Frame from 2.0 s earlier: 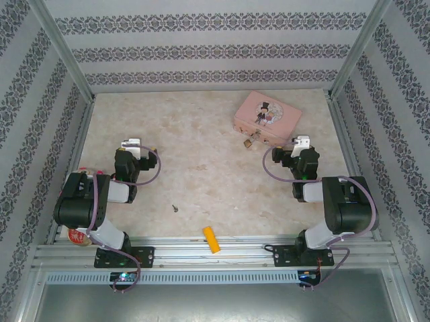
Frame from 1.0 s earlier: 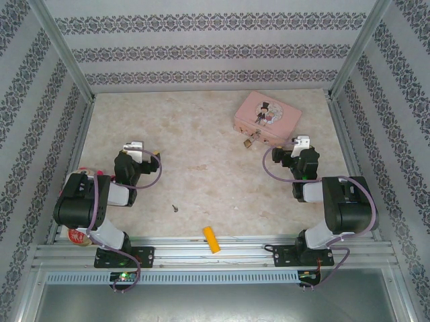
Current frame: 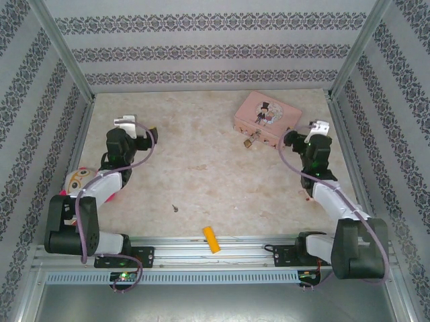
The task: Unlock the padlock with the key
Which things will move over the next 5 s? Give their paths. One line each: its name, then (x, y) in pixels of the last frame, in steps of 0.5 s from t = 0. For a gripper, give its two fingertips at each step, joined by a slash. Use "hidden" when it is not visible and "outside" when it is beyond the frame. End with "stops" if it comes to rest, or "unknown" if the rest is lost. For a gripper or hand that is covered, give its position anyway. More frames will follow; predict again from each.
pink tin box: (267, 119) (267, 119) (267, 119) (267, 119) (267, 119) (244, 130) (228, 139) (224, 145) stops
brass padlock: (251, 140) (251, 140) (251, 140) (251, 140) (251, 140) (236, 156) (226, 168) (224, 174) (224, 176) hidden (224, 176)
robot's left gripper: (129, 127)/(152, 128) (177, 98)/(196, 95) (222, 102)/(239, 100) (230, 110)/(244, 109) (237, 112)/(247, 112) (224, 120)/(231, 120) (196, 145)/(203, 144) (190, 152)/(201, 150) (182, 143)/(204, 140) (141, 149)/(161, 139) (124, 165)/(141, 150)
robot's right gripper: (293, 129)/(317, 135) (294, 119)/(314, 132) (286, 122)/(303, 136) (283, 124)/(296, 136) (279, 126)/(289, 136) (266, 128)/(277, 136) (241, 143)/(253, 149) (236, 147)/(250, 152) (246, 144)/(265, 148) (221, 173)/(238, 170) (188, 202)/(198, 197)

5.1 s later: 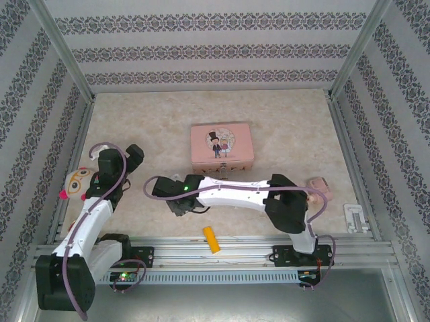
robot's left gripper: (119, 165)/(136, 150) (109, 170)/(126, 153) (100, 171)/(116, 153) (100, 172)/(116, 153) (101, 171)/(117, 153) (112, 168)/(126, 153) (148, 169)/(162, 159) (153, 169)/(169, 160) stops
robot's right gripper: (180, 205)/(187, 201) (176, 207)/(179, 205) (174, 210)/(178, 207) (175, 210)/(179, 207) (181, 206)/(181, 206) (197, 196)/(197, 196) (218, 185)/(218, 185) (228, 199)/(228, 199) (222, 199)/(226, 197) (223, 198)/(228, 196) (225, 198)/(230, 197)

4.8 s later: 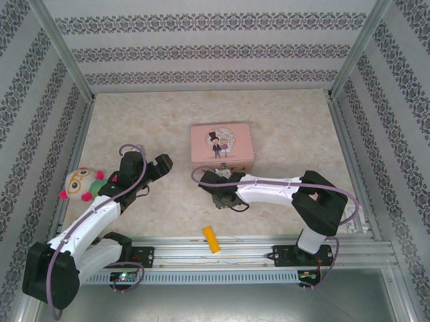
robot's left gripper: (151, 170)/(168, 160) (151, 170)/(169, 161) (154, 166)/(171, 158) (177, 168)/(189, 165) (203, 176)/(210, 175) (209, 173)/(215, 173) (213, 174)/(217, 174) (216, 174)/(217, 173) (219, 172)/(219, 172) (214, 167)/(214, 167) (216, 174)/(216, 174)
robot's right gripper: (223, 199)/(229, 198) (223, 197)/(225, 197) (226, 196)/(226, 196) (224, 184)/(225, 184) (223, 177)/(223, 177) (222, 176)/(222, 176) (221, 175)/(222, 175) (221, 176)/(221, 176) (223, 176)/(226, 177) (228, 174)/(238, 176) (232, 174)/(241, 173)

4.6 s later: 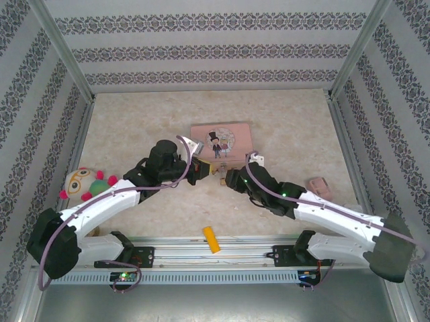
small metal key: (215, 171) (218, 175) (222, 179) (222, 178) (223, 178) (227, 175) (233, 176) (246, 185) (255, 186) (255, 187) (251, 187)
robot's left gripper: (213, 167)/(213, 167) (218, 176)/(218, 176) (222, 174)/(222, 175) (223, 172)/(223, 172) (223, 170)/(223, 170) (223, 167)/(224, 171) (207, 154)/(222, 162) (208, 175)/(229, 181) (216, 176)/(232, 179) stops
robot's right gripper: (229, 174)/(240, 176) (231, 176)/(238, 174) (224, 179)/(227, 176) (222, 179)/(224, 177) (222, 179)/(224, 177) (224, 178)/(224, 177) (239, 182)/(239, 182) (251, 192)/(251, 192) (255, 191)/(256, 191) stops

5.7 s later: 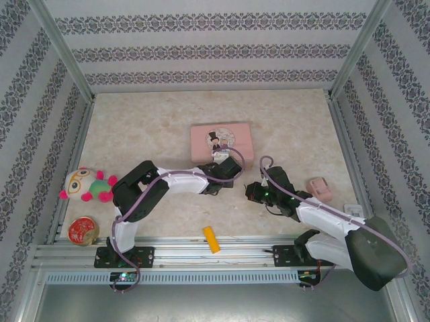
small metal key: (245, 187) (242, 188) (238, 189) (234, 189) (233, 187) (235, 186) (236, 185) stops
robot's left gripper: (220, 176)/(226, 176) (221, 175)/(227, 175) (228, 176)/(234, 175) (230, 176)/(235, 175) (230, 176)/(236, 175) (231, 176)/(236, 174) (232, 175)/(237, 174) stops
robot's right gripper: (246, 191)/(247, 191) (244, 192)/(244, 192) (238, 195)/(239, 195) (236, 191)/(236, 191) (235, 191)/(235, 191) (236, 190)/(236, 190) (237, 188)/(238, 188) stops

